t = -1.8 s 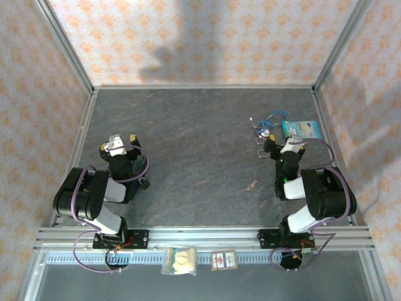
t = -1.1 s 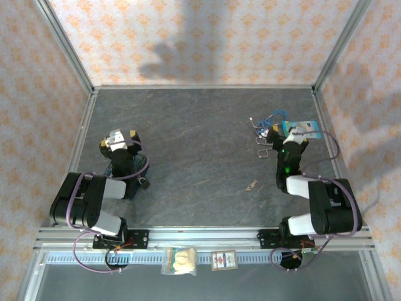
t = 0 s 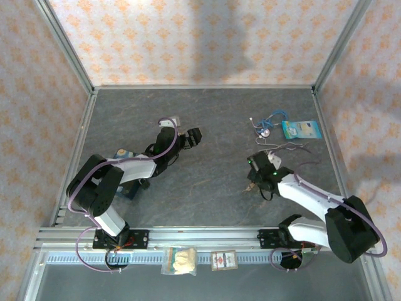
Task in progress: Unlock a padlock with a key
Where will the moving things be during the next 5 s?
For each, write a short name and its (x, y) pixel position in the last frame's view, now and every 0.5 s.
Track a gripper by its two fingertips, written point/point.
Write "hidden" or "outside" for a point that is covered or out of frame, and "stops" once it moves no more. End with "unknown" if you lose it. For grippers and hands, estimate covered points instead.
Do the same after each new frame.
small keys on a ring: (251, 186) hidden hidden hidden hidden hidden hidden (211, 150) (206, 157) (200, 167) (200, 167)
robot's left gripper: (187, 133)/(203, 131) (186, 132)/(202, 130) (185, 132)/(201, 130) (188, 140)/(202, 138) (197, 139)/(206, 140) (207, 145)/(210, 147) (208, 143)/(209, 143) (212, 143)/(212, 143) (213, 142)/(213, 142) (205, 138)/(205, 138) (183, 127)/(184, 127)
robot's right gripper: (250, 176)/(260, 179) (250, 185)/(255, 186) (240, 175)/(240, 175) (226, 170)/(226, 170) (223, 163)/(223, 163) (213, 144)/(213, 144) (211, 148)/(211, 148) (210, 145)/(210, 145) (210, 145)/(210, 145) (213, 144)/(213, 144) (214, 158)/(221, 155)

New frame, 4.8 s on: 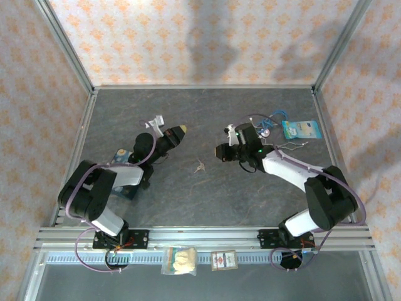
small keys on a ring: (200, 167) (200, 167) hidden hidden hidden hidden hidden hidden (201, 148) stops
robot's left gripper: (189, 128)/(189, 128) (173, 128)/(181, 126) (171, 133)/(180, 130) (171, 133)/(179, 131) (182, 142)/(189, 139) (193, 150)/(197, 144) (199, 144)/(201, 139) (201, 142)/(201, 142) stops
robot's right gripper: (214, 153)/(216, 152) (208, 160)/(219, 155) (193, 168)/(201, 162) (201, 164)/(201, 164) (207, 157)/(207, 157) (202, 150)/(202, 150) (198, 149)/(198, 149) (198, 147)/(198, 147) (199, 147)/(205, 143) (196, 150)/(201, 144) (195, 150)/(199, 145)

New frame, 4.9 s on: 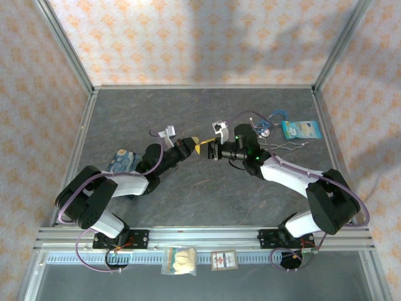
small keys on a ring: (198, 147) (200, 147) (200, 145) (200, 146) (200, 147) (201, 148) (208, 146) (214, 144) (217, 143) stops
blue patterned tin box: (127, 174) (127, 174) (127, 174) (127, 174) (127, 174) (127, 174) (127, 174) (127, 174) (127, 174) (137, 163) (159, 143)
small black padlock: hidden hidden hidden hidden hidden hidden (144, 183) (144, 183) (144, 183) (150, 174) (170, 158)
robot's left gripper: (202, 141)/(202, 141) (201, 140)/(201, 140) (201, 137)/(201, 137) (202, 139)/(202, 139) (203, 139)/(204, 139) (203, 139)/(203, 139) (168, 132)/(178, 124) (121, 171)/(139, 154) (105, 190)/(119, 170) (125, 176)/(138, 158) (147, 147)/(164, 135)
robot's right gripper: (196, 151)/(200, 146) (202, 150)/(205, 146) (202, 149)/(204, 145) (201, 149)/(203, 147) (200, 150)/(200, 148) (200, 149)/(200, 149) (205, 149)/(205, 149) (213, 145)/(213, 145) (216, 145)/(216, 145) stops

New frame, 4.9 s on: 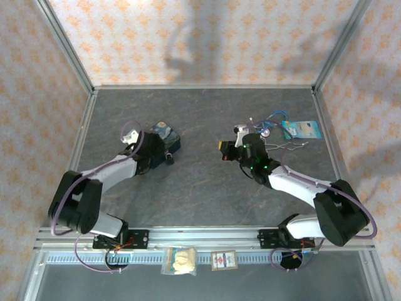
small keys on a ring: (219, 142) (220, 142) (220, 141) (221, 142) (222, 143) (222, 142) (221, 141) (218, 144) (212, 148) (207, 153) (203, 152)
blue patterned tin box: (158, 145) (164, 138) (163, 137) (163, 135) (162, 134) (162, 132) (163, 129) (166, 128) (172, 128) (177, 127) (180, 126)
small black padlock: (169, 159) (172, 154) (172, 154) hidden hidden hidden hidden hidden hidden (186, 137) (186, 137)
robot's left gripper: (145, 152)/(161, 139) (143, 133)/(162, 126) (166, 159)/(181, 155) (168, 152)/(182, 147) (169, 151)/(179, 147) (171, 147)/(178, 145) (176, 144)/(184, 141) (179, 141)/(183, 140) (186, 141)/(186, 141) (193, 142)/(193, 142) (195, 140)/(195, 140)
robot's right gripper: (218, 145)/(218, 145) (220, 144)/(220, 144) (220, 142)/(220, 142) (222, 140)/(222, 140) (222, 142)/(222, 142) (222, 143)/(222, 143) (220, 142)/(221, 142) (220, 142)/(221, 142) (219, 143)/(219, 143) (207, 155)/(207, 155) (202, 157)/(202, 157)

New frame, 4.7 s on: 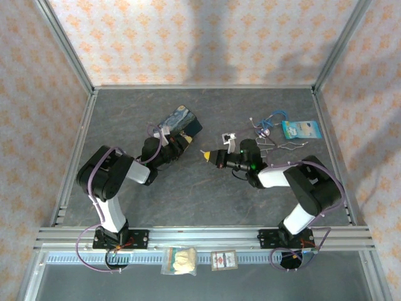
small keys on a ring: (204, 154) (202, 151) (199, 147) (199, 147) (199, 149) (198, 147) (198, 145) stops
blue patterned tin box: (179, 127) (180, 126) (181, 126) (182, 126) (183, 126) (182, 125) (181, 125) (182, 125) (185, 125) (186, 127) (188, 124)
robot's right gripper: (204, 157)/(204, 157) (201, 155)/(201, 155) (198, 149)/(198, 149) (198, 150)/(198, 150) (199, 152)/(199, 152) (198, 150)/(198, 150) (196, 148)/(196, 148) (198, 148)/(198, 148) (198, 147)/(198, 147) (196, 147)/(196, 147) (197, 144)/(197, 144)

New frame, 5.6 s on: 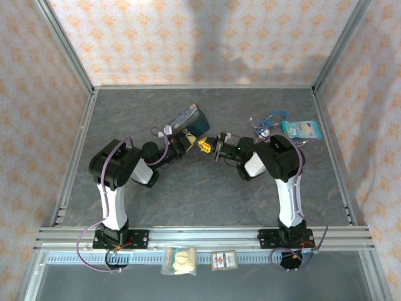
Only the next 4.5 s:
small keys on a ring: (199, 144) (198, 145) (197, 147) (198, 147) (199, 146) (198, 146) (197, 148) (196, 149) (194, 150) (192, 152)
blue patterned tin box: (188, 124) (187, 127) (186, 129) (186, 129) (187, 129) (187, 129) (185, 127) (183, 127) (180, 128) (177, 130)
small black padlock: (190, 137) (190, 139) (189, 140) (190, 140) (190, 138) (190, 138) (190, 142) (189, 143) (187, 144) (184, 146)
robot's left gripper: (198, 142)/(198, 142) (199, 144)/(199, 144) (197, 145)/(197, 145) (197, 144)/(197, 144) (198, 143)/(198, 142) (198, 142)/(198, 142) (197, 147)/(197, 147) (196, 147)/(196, 147) (193, 149)/(194, 149) (190, 150)/(190, 150)
robot's right gripper: (198, 145)/(198, 145) (201, 138)/(200, 143) (205, 131)/(206, 137) (205, 147)/(209, 149) (199, 149)/(201, 149) (198, 148)/(198, 148) (199, 150)/(199, 150) (197, 151)/(197, 151) (196, 147)/(196, 152) (206, 138)/(211, 141)

